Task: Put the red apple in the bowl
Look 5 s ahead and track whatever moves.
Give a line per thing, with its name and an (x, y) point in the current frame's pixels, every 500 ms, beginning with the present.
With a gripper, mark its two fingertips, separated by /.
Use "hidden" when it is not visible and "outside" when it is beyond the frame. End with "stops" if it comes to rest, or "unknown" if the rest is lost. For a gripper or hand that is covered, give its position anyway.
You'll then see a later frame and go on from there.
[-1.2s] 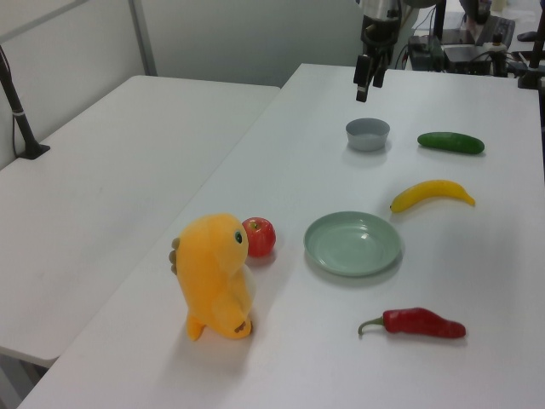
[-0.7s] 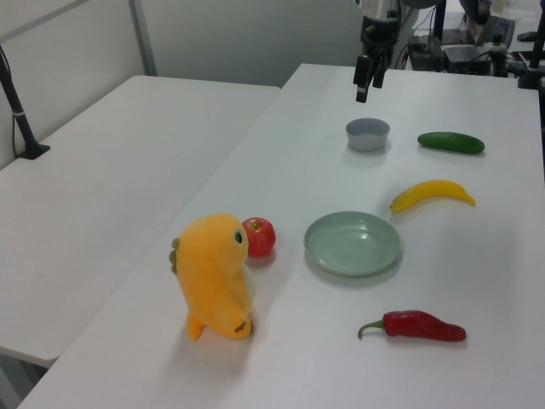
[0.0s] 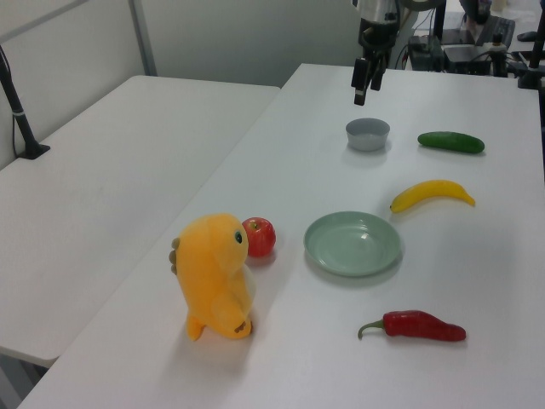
red apple: (257, 237) (257, 237) (257, 237) (257, 237) (257, 237) (257, 237) (256, 235) (251, 210) (282, 145) (330, 111) (369, 107)
gripper: (375, 90)/(360, 104) (357, 106)/(343, 121) (321, 147)/(308, 165) (287, 194)/(272, 214) (265, 210)/(251, 231) (263, 213)/(250, 235) (260, 221)/(251, 239) (257, 202)/(247, 219) (288, 133)/(274, 144) (342, 97)/(327, 107) (381, 95)/(367, 106)

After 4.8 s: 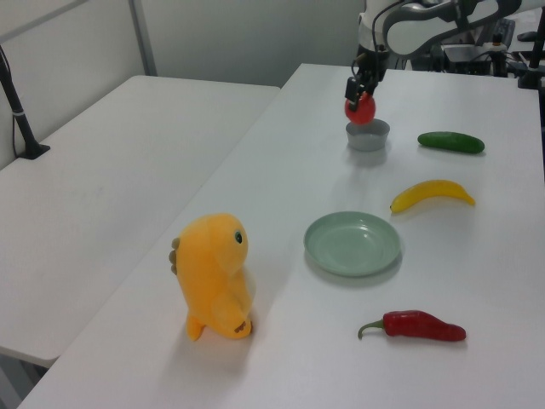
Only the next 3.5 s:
red apple: (360, 108) (376, 108) (368, 120) (370, 130) stops
gripper: (368, 98)/(353, 109) (386, 98)/(371, 109) (376, 109)/(362, 120) (377, 109)/(359, 123) (378, 96)/(359, 111) (374, 89)/(356, 105) (387, 63)/(368, 76) (391, 73)/(372, 86)

